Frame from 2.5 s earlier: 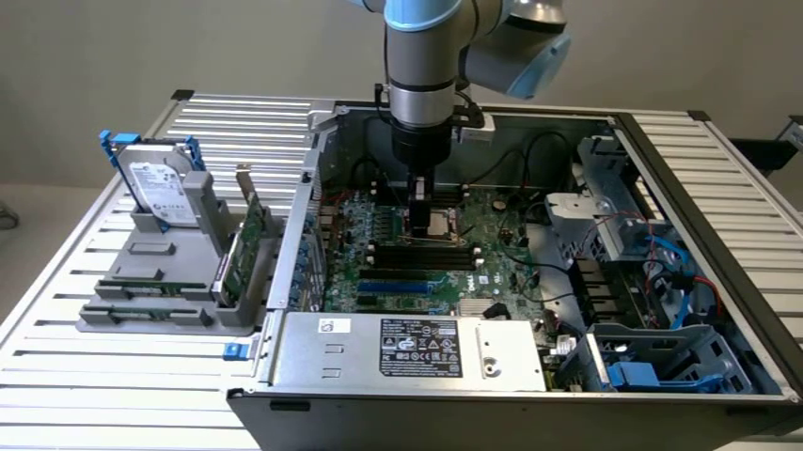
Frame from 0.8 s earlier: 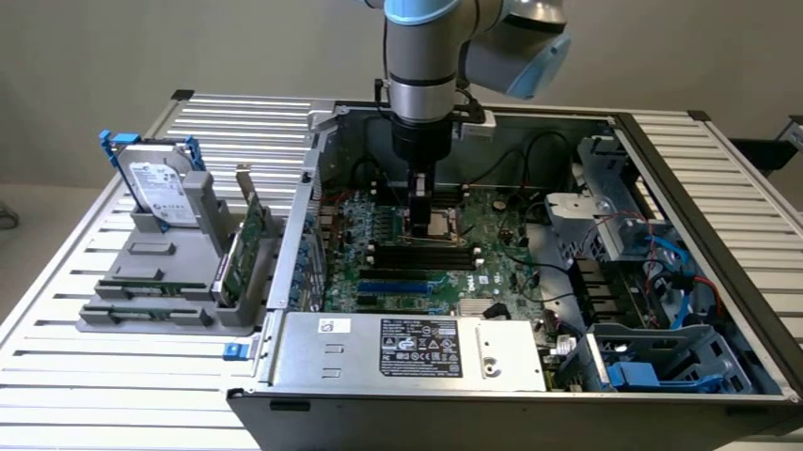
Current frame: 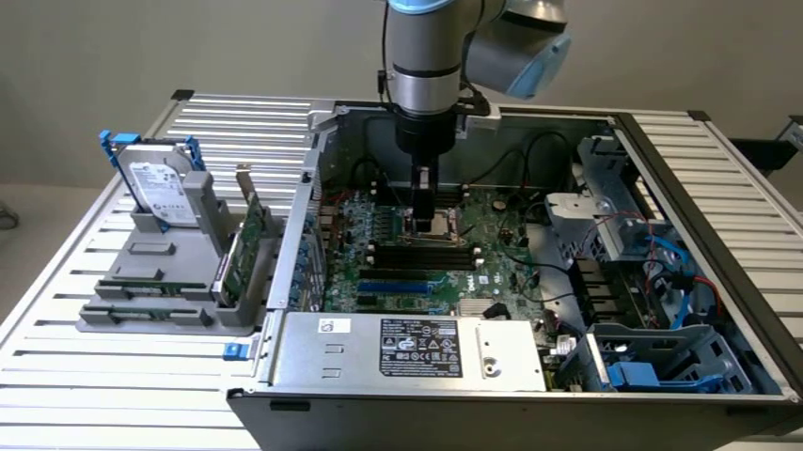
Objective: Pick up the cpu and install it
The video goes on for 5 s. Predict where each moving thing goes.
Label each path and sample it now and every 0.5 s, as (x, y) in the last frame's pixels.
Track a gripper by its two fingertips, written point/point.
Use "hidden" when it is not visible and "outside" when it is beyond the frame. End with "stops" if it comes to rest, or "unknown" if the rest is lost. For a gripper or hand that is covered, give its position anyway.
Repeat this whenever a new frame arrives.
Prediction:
gripper: (423, 229)/(424, 206) (426, 228)/(426, 197) (427, 228)/(427, 191) (426, 226)/(426, 191) (424, 218)/(424, 191) (420, 210)/(421, 192) (416, 203)/(416, 195) (412, 199)/(412, 198) (412, 199)/(412, 198) (412, 198)/(412, 198) (418, 196)/(418, 195)

